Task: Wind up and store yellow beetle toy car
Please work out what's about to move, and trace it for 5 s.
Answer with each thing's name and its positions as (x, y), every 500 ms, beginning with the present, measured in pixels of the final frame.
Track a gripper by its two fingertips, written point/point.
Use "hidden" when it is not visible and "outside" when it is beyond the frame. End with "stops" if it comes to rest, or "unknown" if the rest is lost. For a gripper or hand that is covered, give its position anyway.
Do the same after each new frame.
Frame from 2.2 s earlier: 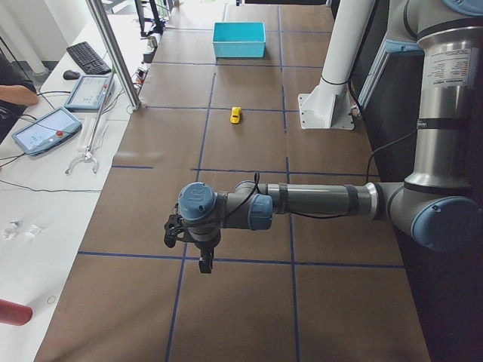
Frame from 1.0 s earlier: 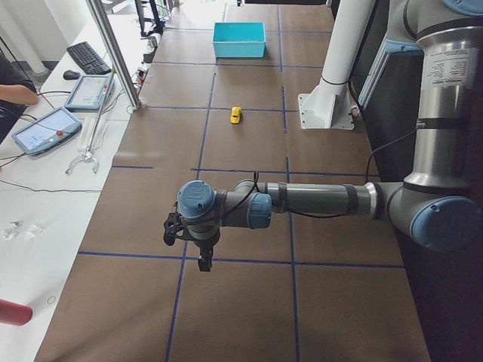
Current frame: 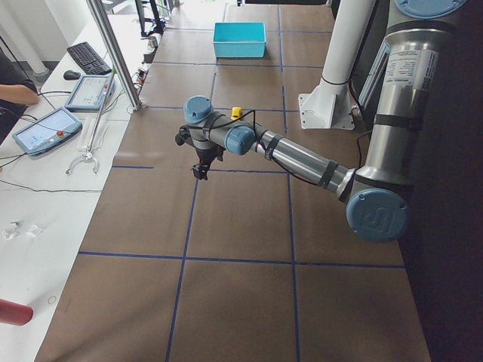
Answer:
robot's left gripper: (205, 180)/(219, 162) (213, 135)/(229, 122) (231, 102)/(248, 93) (233, 79)/(250, 72) (232, 80)/(249, 77) (222, 86)/(239, 88) (224, 96)/(241, 99) (228, 104)/(244, 106) (230, 107)/(246, 110) stops

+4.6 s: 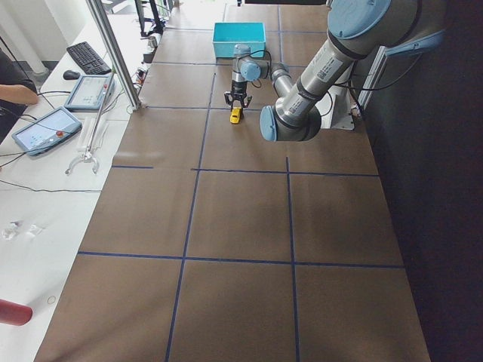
yellow beetle toy car: (235, 115) (235, 109) (235, 103) (236, 100) (237, 102) (237, 104) (237, 106) (237, 108) (237, 110) (236, 113) (236, 116)
robot's left gripper: (231, 111)/(242, 113) (233, 107)/(242, 108) (231, 96)/(240, 97) (233, 96)/(241, 97) (233, 98)/(242, 99) (233, 100)/(242, 101) (233, 102)/(242, 103) (233, 104)/(242, 105) (232, 107)/(241, 107) (233, 110)/(242, 110) (233, 113)/(242, 113)

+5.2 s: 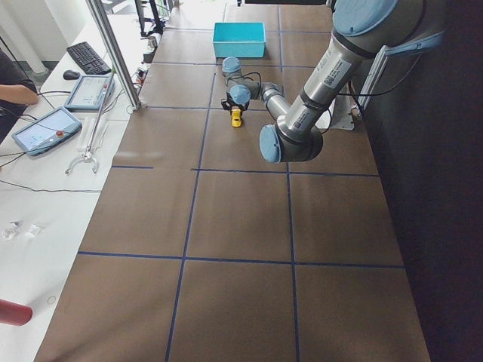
yellow beetle toy car: (236, 118) (237, 121) (238, 124) (238, 127) (238, 131) (239, 134) (239, 136) (240, 137) (241, 130) (243, 117) (245, 103)
robot's left gripper: (232, 114)/(241, 114) (232, 117)/(242, 117) (234, 120)/(243, 120) (234, 123)/(243, 123) (234, 126)/(243, 126) (235, 128)/(244, 128) (235, 131)/(245, 132) (236, 133)/(246, 133) (237, 133)/(246, 133) (234, 132)/(250, 133) (234, 133)/(251, 134)

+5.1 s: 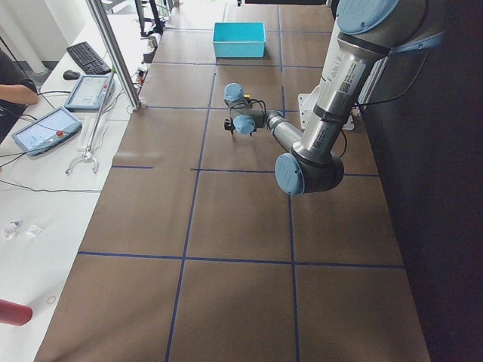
yellow beetle toy car: (245, 101) (246, 95) (247, 89) (248, 82) stops
robot's left gripper: (234, 133)/(251, 134) (234, 133)/(251, 134) (234, 133)/(250, 134) (228, 132)/(245, 133) (214, 134)/(232, 133) (195, 141)/(215, 138) (182, 162)/(202, 154) (179, 203)/(196, 187) (202, 231)/(213, 209) (224, 260)/(230, 234) (224, 283)/(227, 253)
robot's right gripper: (238, 8)/(238, 1) (239, 8)/(238, 1) (239, 8)/(238, 1) (239, 8)/(238, 1) (239, 8)/(238, 1) (239, 8)/(238, 1) (239, 8)/(238, 1) (239, 8)/(238, 1) (238, 9)/(237, 3) (235, 13)/(232, 6) (232, 21)/(225, 13)

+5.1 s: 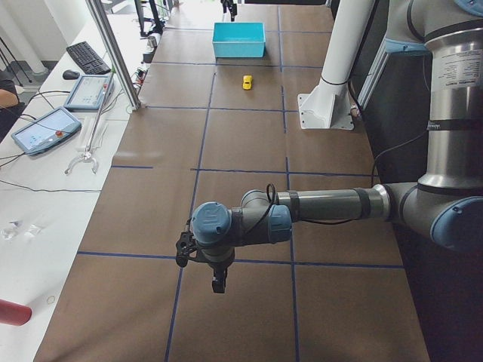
yellow beetle toy car: (248, 82) (248, 82) (248, 82) (248, 82) (248, 82) (248, 82) (247, 81) (247, 77) (246, 73) (243, 63) (236, 38)
robot's left gripper: (223, 285)/(226, 255) (222, 291)/(225, 260) (221, 296)/(223, 264) (215, 300)/(217, 268) (210, 298)/(213, 266) (209, 298)/(212, 266) stops
robot's right gripper: (232, 23)/(225, 15) (245, 44)/(233, 39) (260, 61)/(245, 59) (262, 69)/(247, 69) (258, 76)/(243, 76) (256, 77)/(241, 76) (254, 79)/(240, 79) (255, 82)/(240, 82) (253, 84)/(245, 84) (248, 66)/(240, 65) (239, 38)/(231, 37)

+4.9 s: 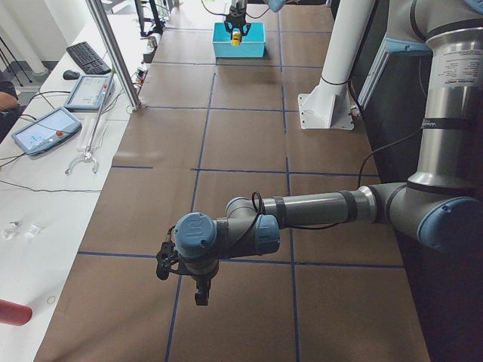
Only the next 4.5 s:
yellow beetle toy car: (236, 38) (234, 34) (232, 31) (230, 27) (236, 29) (240, 33) (243, 38) (243, 41) stops
robot's left gripper: (206, 296)/(210, 264) (204, 295)/(208, 263) (200, 292)/(204, 260) (201, 293)/(205, 261) (201, 293)/(205, 261) (201, 293)/(205, 261) (200, 293)/(204, 261) (199, 292)/(203, 260) stops
robot's right gripper: (240, 42)/(232, 41) (238, 30)/(230, 29) (234, 27)/(226, 26) (233, 30)/(226, 29) (241, 32)/(233, 31) (244, 39)/(237, 38) (247, 45)/(240, 44) (248, 45)/(239, 45) (248, 41)/(235, 40) (245, 23)/(232, 19)

